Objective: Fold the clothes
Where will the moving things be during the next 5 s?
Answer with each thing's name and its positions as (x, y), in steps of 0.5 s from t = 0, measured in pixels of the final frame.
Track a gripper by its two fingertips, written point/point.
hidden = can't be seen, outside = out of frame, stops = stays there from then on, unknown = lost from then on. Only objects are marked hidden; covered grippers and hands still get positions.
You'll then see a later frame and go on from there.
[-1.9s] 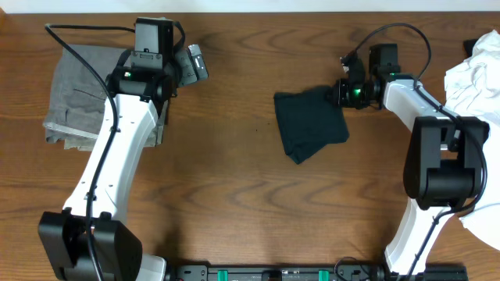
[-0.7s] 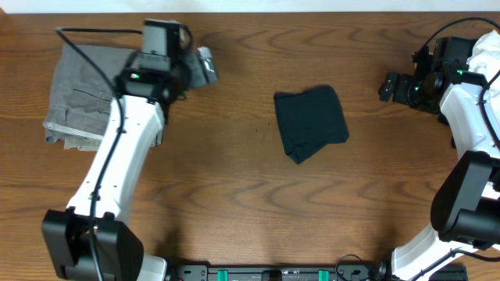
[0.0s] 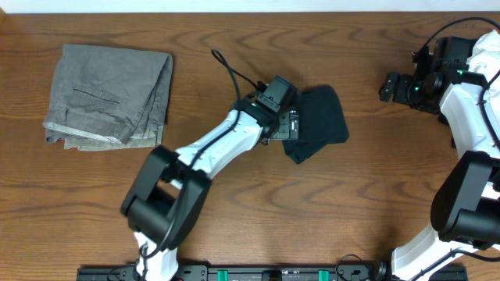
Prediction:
folded black garment: (310, 123) (310, 123) (310, 123) (309, 123) (302, 123) (283, 120) (278, 119) stops
robot's left gripper: (257, 125)/(291, 127) (265, 124)/(299, 126) (272, 122)/(306, 125) (266, 133)/(296, 136) (252, 132)/(280, 138) (203, 98)/(236, 105) (223, 103)/(257, 101) (239, 131)/(270, 128) (241, 129)/(271, 126) (247, 129)/(267, 127) (255, 122)/(265, 122)

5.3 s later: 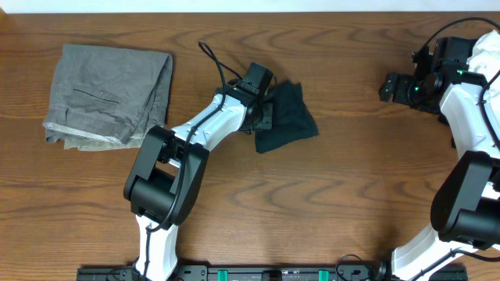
folded black garment: (278, 117) (271, 114) (248, 106) (204, 88) (157, 68) (124, 65) (111, 76) (109, 80) stops
robot's left gripper: (260, 121)/(261, 121) (261, 114)/(261, 114) (235, 100)/(235, 100) (196, 80)/(197, 80) (145, 62)/(146, 62) (94, 59)/(95, 59) (53, 79)/(72, 80) (77, 67)/(78, 66) (133, 98)/(133, 98) (120, 67)/(121, 67) (92, 45)/(94, 45)

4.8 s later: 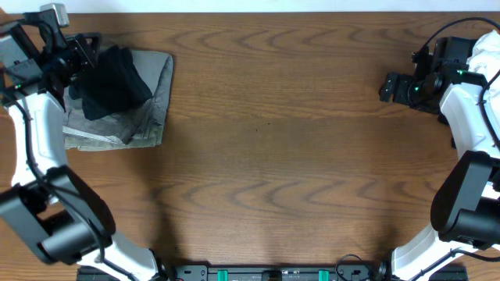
robot's left gripper: (95, 36)/(98, 36) (77, 70)/(78, 69) (66, 64)/(67, 63) (90, 25)/(92, 25) (127, 49)/(129, 48) (117, 12)/(119, 11) (132, 30)/(136, 26) (120, 60)/(146, 38) stops
robot's right gripper: (382, 90)/(416, 100) (382, 90)/(416, 100) (382, 90)/(416, 100) (382, 90)/(416, 100) (382, 90)/(416, 100) (382, 90)/(416, 100) (382, 90)/(416, 100) (382, 90)/(416, 100) (382, 90)/(416, 100) (382, 90)/(415, 100) (368, 69)/(407, 73)

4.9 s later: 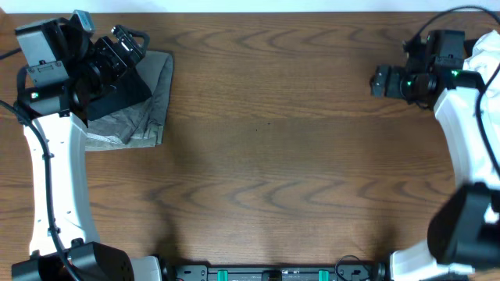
robot's left gripper: (120, 60)/(146, 38) (120, 60)/(146, 38) (120, 60)/(146, 38) (120, 60)/(146, 38) (120, 60)/(146, 38) (120, 60)/(146, 38) (120, 60)/(146, 38) (120, 60)/(146, 38) (120, 60)/(146, 38) (111, 60)/(140, 40) (116, 109)/(151, 97)
robot's right gripper: (372, 79)/(408, 85) (372, 59)/(421, 56) (387, 120)/(441, 111) (369, 142)/(416, 133) (359, 155)/(402, 147) (355, 160)/(396, 153) stops

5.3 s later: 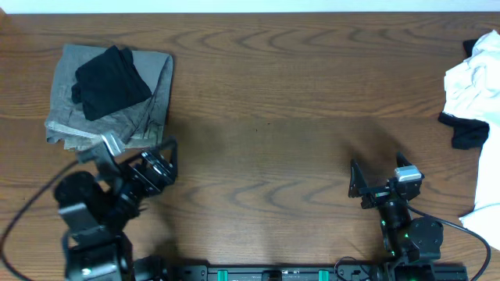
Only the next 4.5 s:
robot's left gripper: (143, 150)/(173, 140) (134, 163)/(166, 151) (121, 171)/(152, 154) (119, 167)/(158, 155) (120, 161)/(163, 157) (126, 158)/(169, 159) stops

